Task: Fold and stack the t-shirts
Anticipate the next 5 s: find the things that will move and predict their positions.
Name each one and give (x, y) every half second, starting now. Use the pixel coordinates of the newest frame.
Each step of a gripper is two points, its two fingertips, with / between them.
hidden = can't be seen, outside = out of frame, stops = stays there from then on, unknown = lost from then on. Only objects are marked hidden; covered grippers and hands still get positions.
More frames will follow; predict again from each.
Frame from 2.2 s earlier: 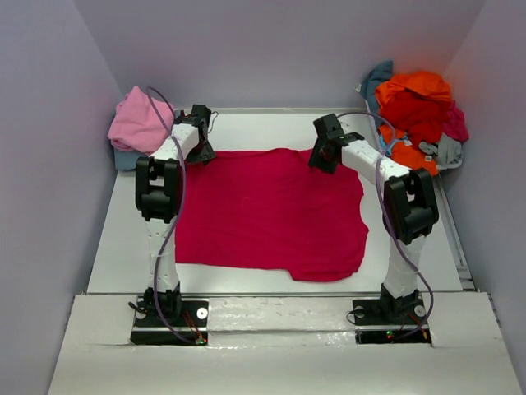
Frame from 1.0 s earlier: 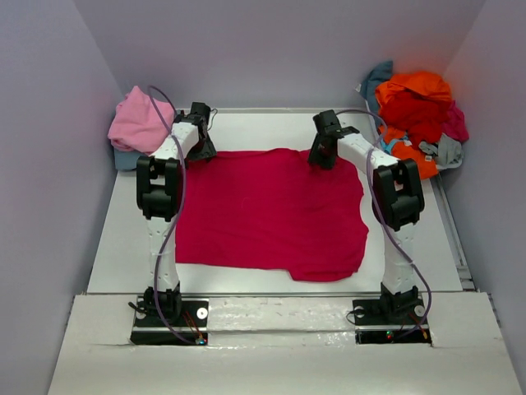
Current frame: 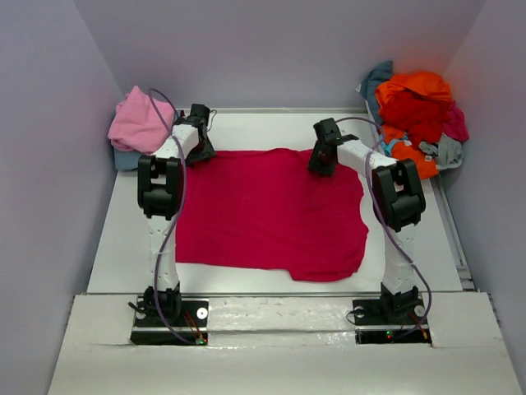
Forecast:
robot's left gripper: (192, 166)/(205, 162) (188, 168)/(199, 164) (187, 166)/(194, 163) (189, 165)/(196, 162) (192, 166)/(194, 165) (193, 165)/(193, 165) (193, 165)/(193, 165) (193, 165)/(193, 165) (192, 165)/(192, 165) (186, 157)/(186, 157) (186, 164)/(186, 164)
robot's right gripper: (311, 171)/(320, 174) (311, 171)/(320, 174) (311, 172)/(320, 175) (312, 171)/(321, 174) (312, 174)/(321, 177) (313, 174)/(322, 177) (310, 151)/(320, 155) (309, 162)/(319, 165) (314, 164)/(314, 164) (321, 153)/(321, 153) (326, 160)/(326, 160)

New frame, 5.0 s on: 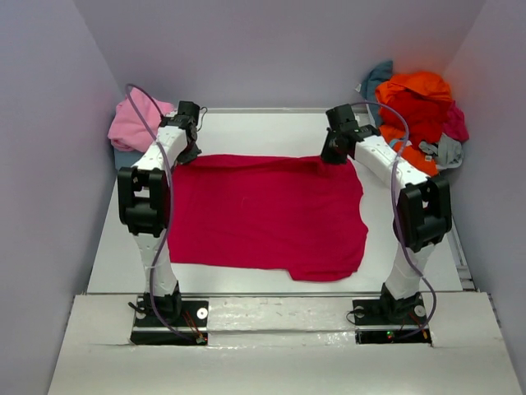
robot's left gripper: (186, 164)/(186, 164) (184, 166)/(184, 166) (186, 170)/(186, 170) (175, 165)/(175, 165) (176, 160)/(176, 160) (181, 180)/(181, 180) (181, 185)/(181, 185) (186, 197)/(186, 197) (183, 206)/(192, 199) (171, 151)/(191, 135) (189, 177)/(210, 168)
robot's right gripper: (326, 160)/(326, 160) (333, 157)/(333, 157) (337, 166)/(337, 166) (334, 173)/(334, 173) (331, 173)/(331, 173) (334, 183)/(334, 183) (335, 192)/(335, 192) (329, 201)/(329, 201) (323, 197)/(326, 197) (318, 192)/(334, 194) (325, 178)/(341, 183)

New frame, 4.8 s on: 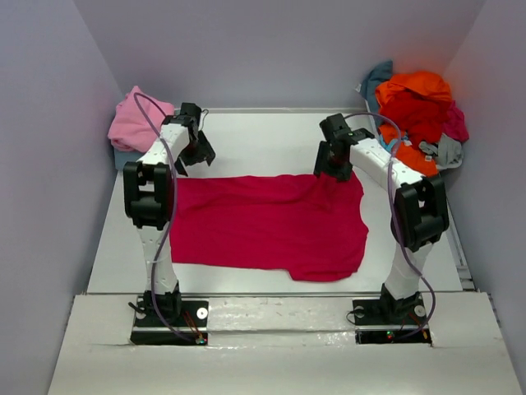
robot's left gripper: (188, 174)/(208, 165) (191, 186)/(212, 179) (193, 178)/(214, 171) (197, 186)/(218, 179) (195, 193)/(216, 186) (193, 194)/(214, 187) (190, 198)/(211, 191) stops
robot's right gripper: (321, 176)/(337, 180) (332, 184)/(347, 188) (342, 184)/(357, 189) (337, 189)/(351, 194) (331, 181)/(344, 185) (334, 180)/(334, 180) (338, 177)/(338, 177) (344, 174)/(344, 174) (349, 187)/(349, 187) (347, 198)/(359, 202) (340, 199)/(357, 204)

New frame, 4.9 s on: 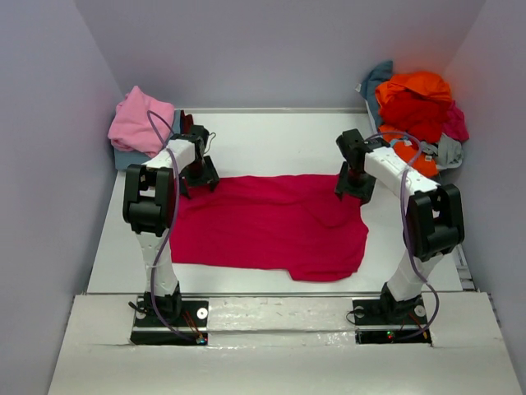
robot's left gripper: (190, 197)/(211, 191) (189, 198)/(210, 191) (184, 199)/(205, 191) (175, 193)/(195, 185) (172, 198)/(193, 189) (172, 199)/(192, 190) (176, 210)/(196, 200) (178, 206)/(197, 195) (183, 203)/(197, 195) (182, 200)/(195, 193) (174, 200)/(186, 193)
robot's right gripper: (343, 200)/(360, 204) (329, 203)/(344, 207) (326, 210)/(341, 213) (326, 209)/(341, 213) (327, 209)/(342, 213) (328, 209)/(343, 213) (331, 211)/(346, 215) (334, 212)/(349, 217) stops

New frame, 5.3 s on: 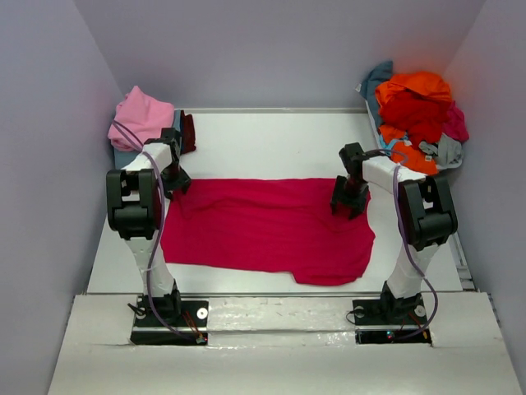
robot's left gripper: (172, 200)/(183, 193) (175, 204)/(187, 197) (187, 215)/(199, 208) (182, 215)/(194, 209) (184, 215)/(192, 210) (191, 213)/(191, 213) (185, 210)/(185, 210) (178, 206)/(178, 206) (168, 214)/(187, 204) (171, 195)/(190, 186) (174, 200)/(193, 193)

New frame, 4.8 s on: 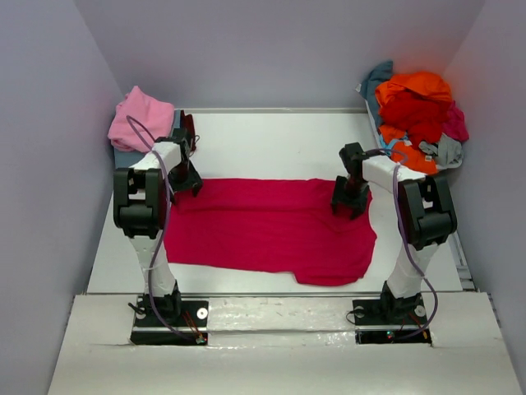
crimson t-shirt: (273, 227) (273, 226) (274, 225) (275, 220) (275, 211) (274, 204) stops
robot's left gripper: (175, 203)/(194, 195) (173, 199)/(192, 192) (174, 196)/(193, 190) (173, 193)/(192, 187) (178, 179)/(196, 173) (180, 175)/(199, 167) stops
robot's right gripper: (335, 213)/(351, 217) (334, 202)/(350, 207) (331, 200)/(347, 204) (335, 197)/(350, 203) (336, 183)/(351, 189) (337, 183)/(352, 189) (344, 196)/(360, 202) (343, 185)/(359, 190) (328, 194)/(344, 198) (332, 207)/(347, 210) (330, 205)/(344, 208)

